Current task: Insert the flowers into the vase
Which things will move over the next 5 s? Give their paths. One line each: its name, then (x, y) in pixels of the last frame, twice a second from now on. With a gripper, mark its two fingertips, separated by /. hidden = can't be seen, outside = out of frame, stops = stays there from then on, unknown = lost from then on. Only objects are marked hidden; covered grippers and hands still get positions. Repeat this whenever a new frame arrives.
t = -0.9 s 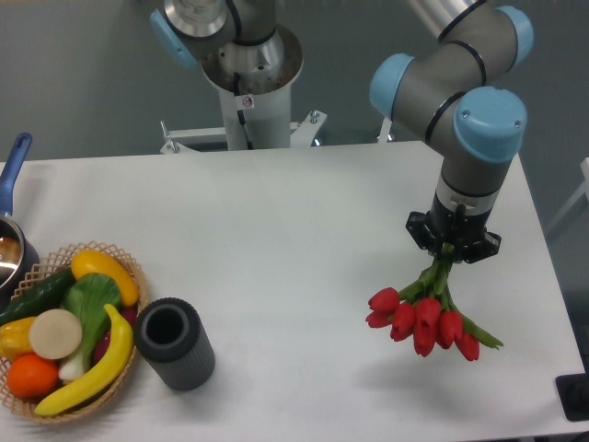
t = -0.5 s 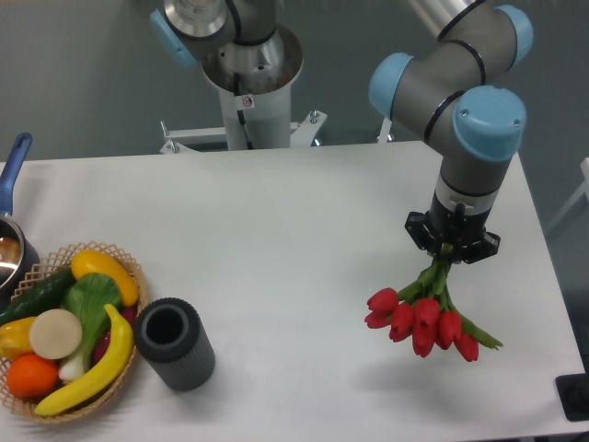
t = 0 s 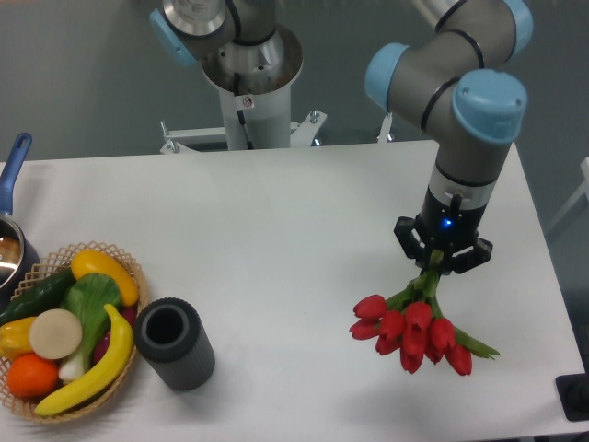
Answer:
red tulip bouquet: (417, 323) (362, 337) (329, 314) (279, 301) (226, 287) (172, 272) (129, 296) (122, 318) (121, 323) (132, 316) (136, 308)
gripper: (428, 277)/(428, 277) (367, 310)/(367, 310) (324, 307)/(322, 306) (282, 311)/(280, 309) (217, 290)/(214, 286) (164, 289)/(162, 284) (134, 316)/(131, 310) (129, 344)/(126, 337) (127, 340)/(123, 331) (139, 337)/(134, 327) (144, 330)/(139, 317)

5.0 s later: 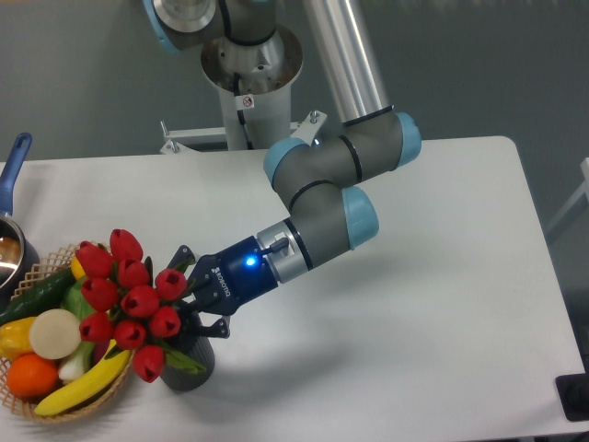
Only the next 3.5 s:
red tulip bouquet: (136, 308) (140, 316) (160, 308) (152, 306) (135, 320) (134, 314) stops
gripper: (144, 330)/(139, 317) (152, 338)/(142, 315) (175, 336)/(153, 291) (194, 335)/(163, 281) (194, 333)/(163, 279) (259, 289)/(219, 243) (356, 295)/(304, 261) (443, 273)/(387, 256)

